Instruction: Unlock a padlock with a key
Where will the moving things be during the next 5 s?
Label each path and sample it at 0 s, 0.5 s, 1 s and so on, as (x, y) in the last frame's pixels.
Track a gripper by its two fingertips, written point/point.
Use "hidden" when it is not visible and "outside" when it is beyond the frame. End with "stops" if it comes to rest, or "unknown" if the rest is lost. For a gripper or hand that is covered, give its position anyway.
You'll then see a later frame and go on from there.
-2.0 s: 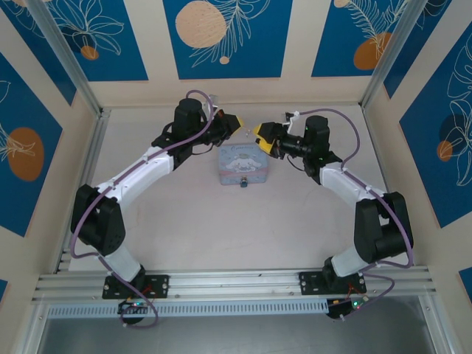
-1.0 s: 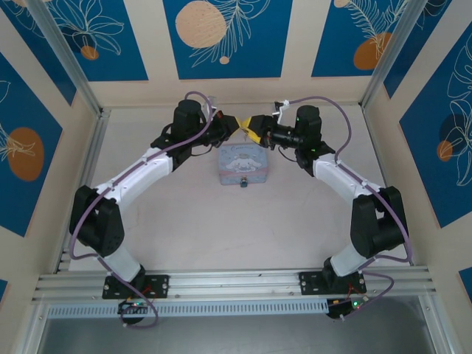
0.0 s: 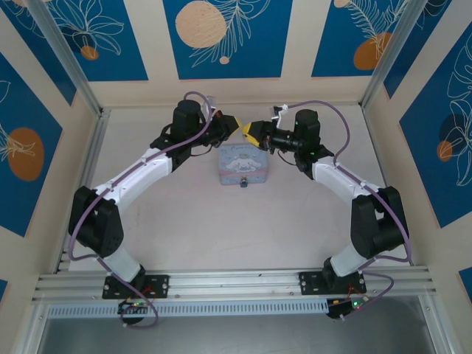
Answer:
small silver keys on a ring: (245, 133) (243, 133) (243, 133) (248, 135) (252, 137) (263, 141) (269, 147) (274, 149) (269, 147) (264, 146) (260, 145)
robot's left gripper: (239, 122)/(239, 122) (238, 122)/(238, 122) (237, 123)/(237, 123) (233, 127)/(237, 122) (215, 136)/(230, 121) (207, 183)/(227, 178) (225, 191)/(244, 192) (231, 192)/(251, 195) (234, 190)/(254, 195) (237, 187)/(255, 192) (238, 175)/(255, 179)
robot's right gripper: (246, 125)/(247, 128) (246, 126)/(246, 126) (247, 126)/(247, 127) (248, 127)/(248, 127) (255, 132)/(255, 132) (270, 137)/(271, 138) (275, 145)/(275, 146) (283, 149)/(283, 149) (283, 150)/(283, 150) (272, 148)/(272, 149) (265, 141)/(265, 141)

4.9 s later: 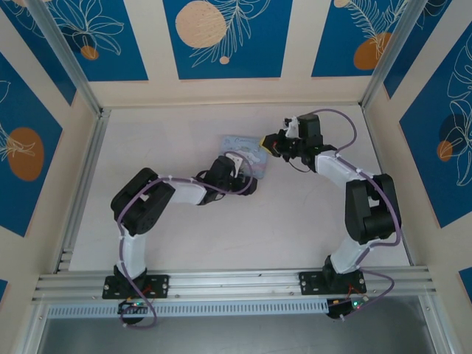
small silver keys on a ring: (260, 145) (259, 145) (258, 146) (257, 147) (257, 147) (257, 147) (257, 147) (256, 148) (262, 153) (273, 185) (275, 198)
light blue cartoon tin box: (244, 156) (246, 156) (248, 155) (250, 154) (252, 156) (252, 156) (251, 156) (251, 156) (252, 159) (254, 163) (257, 163)
robot's left gripper: (236, 175)/(254, 180) (247, 174)/(262, 176) (248, 173)/(261, 173) (251, 173)/(260, 170) (254, 176)/(262, 173) (255, 174)/(263, 171) (255, 174)/(260, 172) (257, 173)/(259, 172) (259, 177)/(260, 176) (255, 178)/(256, 178) (259, 177)/(260, 176)
robot's right gripper: (265, 141)/(266, 141) (264, 141)/(264, 142) (263, 141)/(263, 142) (262, 144)/(263, 144) (262, 144)/(262, 144) (262, 144)/(262, 144) (262, 144)/(262, 144) (262, 144)/(262, 145) (270, 140)/(271, 140) (283, 179)/(283, 179) (284, 195)/(284, 195)

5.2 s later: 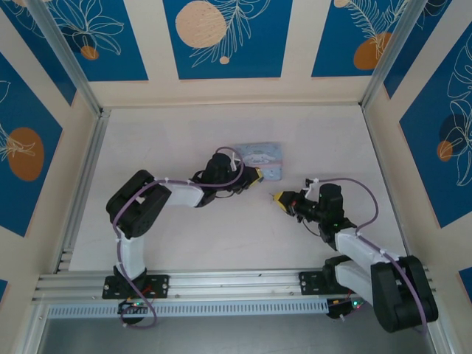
small silver keys on a ring: (274, 197) (265, 192) (264, 190) (263, 189) (261, 186) (260, 184) (259, 182) (257, 180) (255, 178) stops
small blue padlock: (260, 178) (256, 180) (256, 179) (255, 177) (255, 177) (255, 177) (254, 176) (252, 174) (251, 172) stops
light blue cartoon tin box: (258, 161) (254, 161) (253, 161) (252, 160) (252, 160) (252, 160) (251, 159) (250, 158) stops
robot's left gripper: (260, 174)/(260, 173) (255, 176)/(255, 175) (255, 172)/(255, 171) (254, 171)/(254, 170) (253, 172)/(254, 171) (253, 173)/(254, 172) (253, 171)/(253, 170) (252, 171)/(253, 170) (251, 168)/(251, 167) stops
robot's right gripper: (280, 193)/(280, 194) (271, 186)/(271, 186) (270, 185)/(270, 185) (269, 180)/(269, 180) (269, 179)/(269, 180) (268, 178)/(268, 178) (266, 177)/(266, 177) (265, 176)/(265, 176) (262, 173)/(262, 173) stops

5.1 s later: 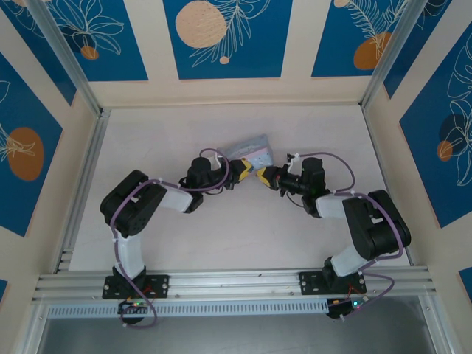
small silver keys on a ring: (256, 174) (257, 174) (253, 173) (251, 174) (251, 179) (251, 184) (249, 185) stops
small blue padlock: (251, 169) (251, 170) (250, 170) (249, 173) (249, 177) (249, 181) stops
light blue cartoon tin box: (248, 156) (248, 156) (247, 157) (246, 158) (247, 161) (248, 164) stops
robot's left gripper: (251, 165)/(251, 164) (251, 166)/(251, 165) (251, 166)/(251, 165) (251, 172)/(251, 171) (249, 179)/(250, 179) (250, 180)/(251, 179) (249, 181)/(250, 181) stops
robot's right gripper: (262, 169)/(262, 169) (262, 167)/(263, 168) (259, 168)/(259, 168) (257, 165)/(259, 175) (266, 170)/(276, 181) (258, 187)/(270, 186) (255, 188)/(265, 185) (257, 185)/(259, 184) (256, 185)/(262, 184) (256, 182)/(267, 179) (254, 185)/(263, 180)

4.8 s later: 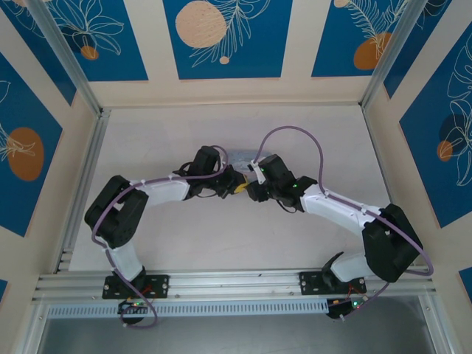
small silver keys on a ring: (248, 187) (247, 187) (246, 187) (246, 188) (246, 187) (246, 187) (246, 191) (245, 200) stops
small blue padlock: (246, 182) (245, 182) (244, 182) (244, 183) (243, 182) (243, 182) (244, 186) (242, 195) (241, 198) (243, 193) (243, 192)
robot's left gripper: (247, 182)/(247, 181) (245, 183)/(245, 182) (245, 183)/(245, 182) (245, 183)/(245, 182) (245, 183)/(246, 182) (245, 182)/(246, 181) (246, 183)/(246, 182) (240, 193)/(243, 191) (237, 199)/(243, 194) (219, 203)/(234, 194) (209, 188)/(228, 178)
robot's right gripper: (256, 184)/(265, 180) (252, 185)/(261, 180) (255, 184)/(264, 179) (253, 191)/(262, 186) (252, 187)/(259, 184) (253, 186)/(254, 185) (249, 188)/(258, 186) (252, 195)/(264, 196) (249, 198)/(261, 200) (249, 174)/(262, 177) (254, 190)/(263, 192)

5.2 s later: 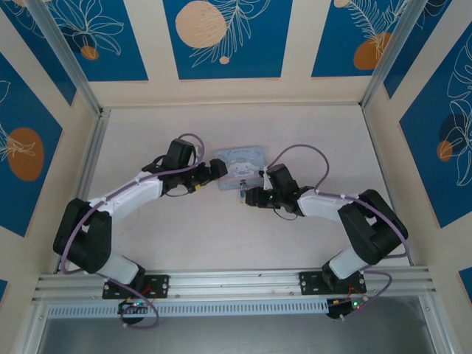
small silver keys on a ring: (243, 201) (244, 201) (244, 201) (243, 200) (242, 200) (236, 194) (236, 188) (244, 195) (251, 201) (255, 197) (261, 188)
small blue padlock: (243, 192) (244, 192) (244, 192) (243, 192) (243, 191) (239, 186) (241, 182) (250, 189) (257, 194) (261, 190) (267, 181)
light blue cartoon tin box: (241, 167) (241, 167) (241, 167) (242, 167) (242, 167) (243, 163) (247, 158) (248, 165) (250, 172) stops
robot's left gripper: (205, 180)/(224, 170) (204, 179)/(223, 168) (203, 178)/(222, 167) (200, 174)/(221, 167) (200, 176)/(223, 173) (201, 175)/(224, 170) (201, 187)/(223, 182) (198, 181)/(222, 176) (210, 177)/(234, 175) (213, 177)/(237, 176) (215, 177)/(238, 175)
robot's right gripper: (252, 194)/(261, 195) (247, 192)/(256, 192) (249, 191)/(251, 191) (249, 191)/(250, 191) (249, 189)/(250, 190) (245, 184)/(246, 185) (249, 182)/(249, 182) (257, 190)/(257, 190) (263, 194)/(264, 194) (266, 191)/(267, 191) (280, 176)/(280, 177)

